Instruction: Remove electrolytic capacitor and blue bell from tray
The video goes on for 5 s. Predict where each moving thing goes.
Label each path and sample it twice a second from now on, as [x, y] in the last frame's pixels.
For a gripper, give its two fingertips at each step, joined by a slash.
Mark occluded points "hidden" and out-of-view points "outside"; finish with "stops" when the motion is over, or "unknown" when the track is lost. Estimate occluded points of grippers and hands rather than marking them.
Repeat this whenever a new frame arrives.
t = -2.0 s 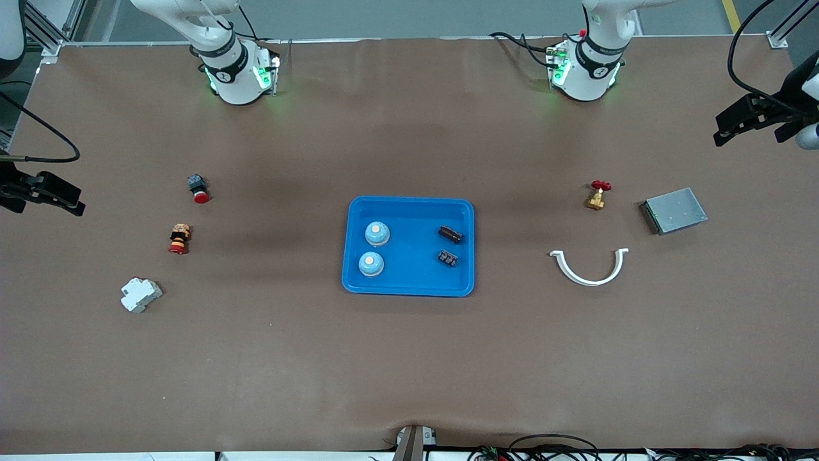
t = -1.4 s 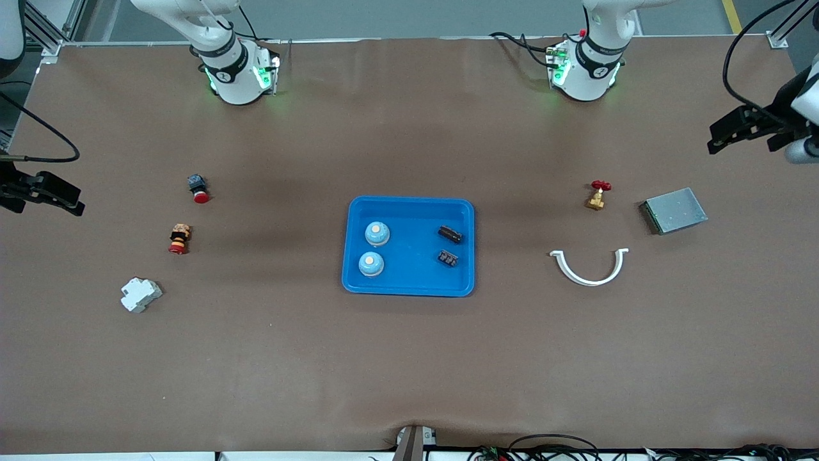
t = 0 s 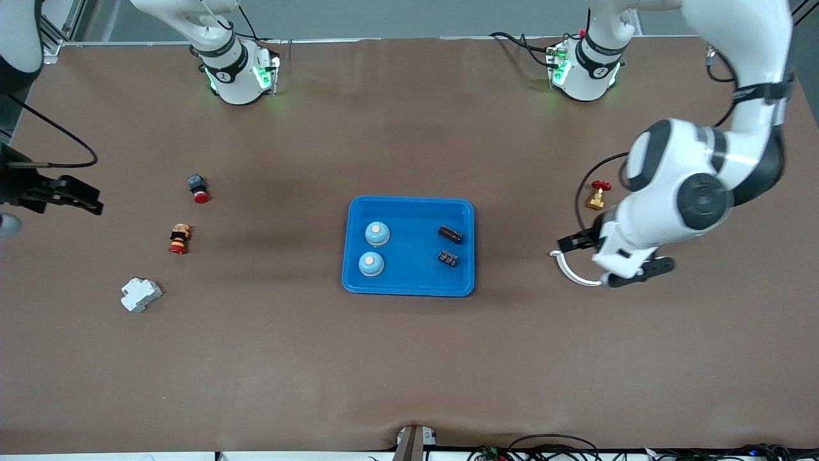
dark brown electrolytic capacitor: [450, 234] [450, 234] [450, 234] [450, 234] [450, 234] [450, 234] hidden hidden [542, 242] [587, 244] [584, 247]
robot's left gripper: [565, 246]/[603, 235] [500, 262]/[529, 242] [467, 256]/[483, 237] [455, 247]/[467, 228] [453, 246]/[463, 228] [450, 246]/[459, 229] [448, 240]/[453, 231] [468, 248]/[473, 238] [546, 252]/[553, 242] [598, 248]/[607, 239] [589, 249]/[598, 242]
robot's right gripper: [49, 209]/[100, 211] [142, 210]/[188, 215] [242, 221]/[281, 229] [292, 230]/[328, 238] [321, 231]/[356, 237] [344, 234]/[378, 238] [352, 239]/[386, 243] [358, 236]/[391, 237] stops

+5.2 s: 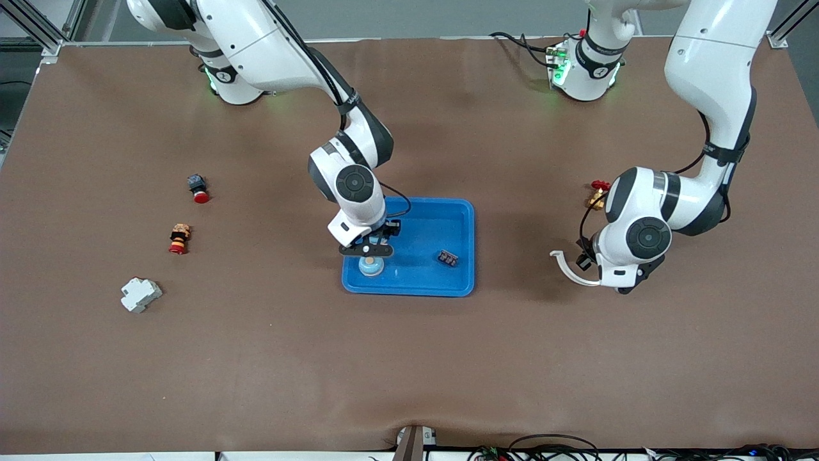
blue bell: [376, 233] hidden hidden hidden [249, 245] [209, 248] [191, 248] [195, 251] [199, 255] [202, 260] [205, 264]
robot's left gripper: [588, 254]/[595, 246] [584, 256]/[591, 248] [579, 260]/[595, 245] [586, 273]/[612, 248] [527, 274]/[550, 245] [471, 284]/[485, 258] [445, 271]/[457, 249] [442, 263]/[451, 244] [445, 260]/[450, 250] [452, 264]/[458, 253] [494, 270]/[502, 260]
robot's right gripper: [365, 235]/[387, 235] [366, 235]/[387, 235] [360, 228]/[383, 228] [299, 234]/[325, 230] [232, 253]/[257, 242] [199, 252]/[224, 239] [175, 253]/[198, 240] [190, 255]/[212, 243] [189, 261]/[210, 249] [193, 266]/[213, 254] [195, 269]/[215, 257]

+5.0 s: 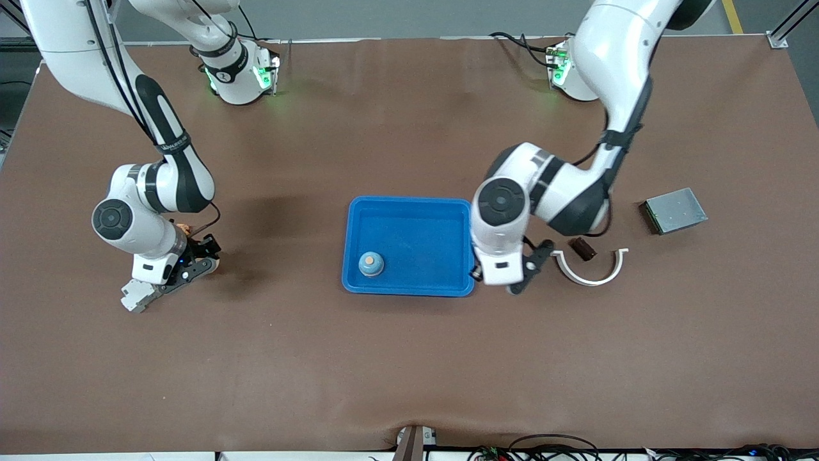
robot's left gripper: [486, 269]/[495, 259] [552, 280]/[561, 269] [602, 285]/[611, 275] [619, 292]/[629, 283] [611, 304]/[620, 296] [608, 304]/[617, 296] [601, 308]/[619, 292] [608, 316]/[634, 294] [648, 318]/[679, 297] [683, 287]/[721, 266] [703, 239]/[746, 218]
robot's right gripper: [195, 268]/[215, 257] [197, 273]/[217, 261] [191, 277]/[220, 260] [196, 271]/[227, 256] [229, 255]/[263, 251] [260, 246]/[294, 251] [292, 244]/[324, 256] [328, 249]/[358, 263] [350, 261]/[379, 275] [354, 261]/[383, 274] [355, 259]/[385, 271]

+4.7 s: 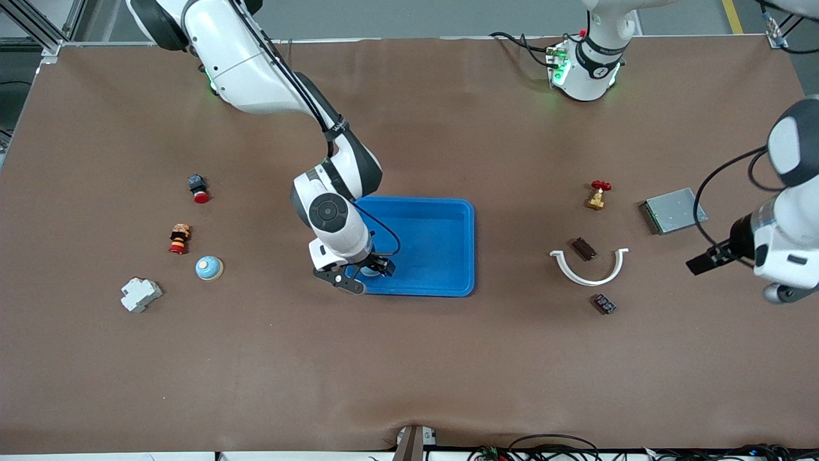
blue bell: [371, 264] [371, 264] [371, 264] [373, 265] [366, 263] [295, 267] [245, 266] [224, 266] [230, 267] [236, 266] [241, 266]
robot's left gripper: [693, 268]/[733, 247] [703, 231]/[745, 210] [700, 223]/[744, 202] [703, 220]/[748, 201] [707, 192]/[757, 177] [707, 173]/[762, 166] [699, 176]/[753, 170] [692, 190]/[744, 185] [701, 193]/[754, 187] [705, 182]/[759, 177] [702, 167]/[756, 163]
robot's right gripper: [355, 260]/[385, 272] [355, 259]/[386, 271] [361, 262]/[381, 270] [364, 262]/[384, 269] [353, 256]/[375, 263] [283, 269]/[308, 270] [220, 263]/[245, 259] [212, 270]/[234, 265] [217, 271]/[240, 265] [225, 269]/[247, 263] [229, 269]/[251, 263]

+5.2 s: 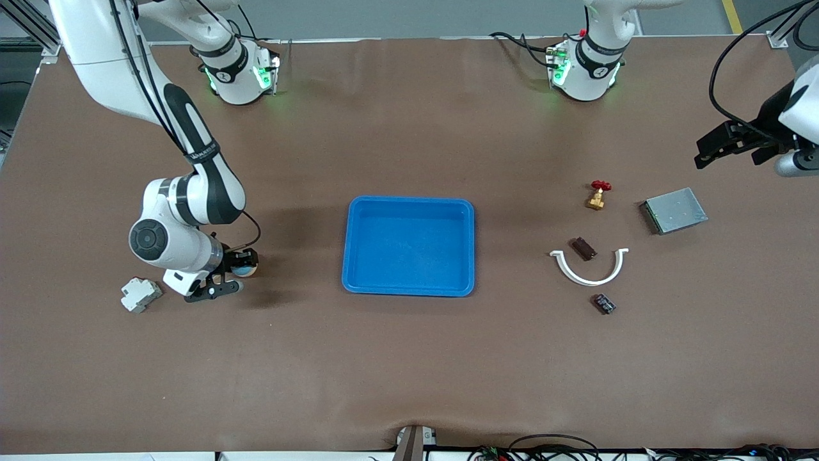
robot's right gripper: [231, 269]/[253, 263] [234, 269]/[255, 264] [227, 271]/[259, 263] [227, 272]/[259, 263] [220, 254]/[255, 247] [191, 224]/[230, 218] [153, 185]/[198, 182] [99, 177]/[147, 177] [56, 177]/[104, 182] [38, 181]/[88, 187] [39, 182]/[88, 187]

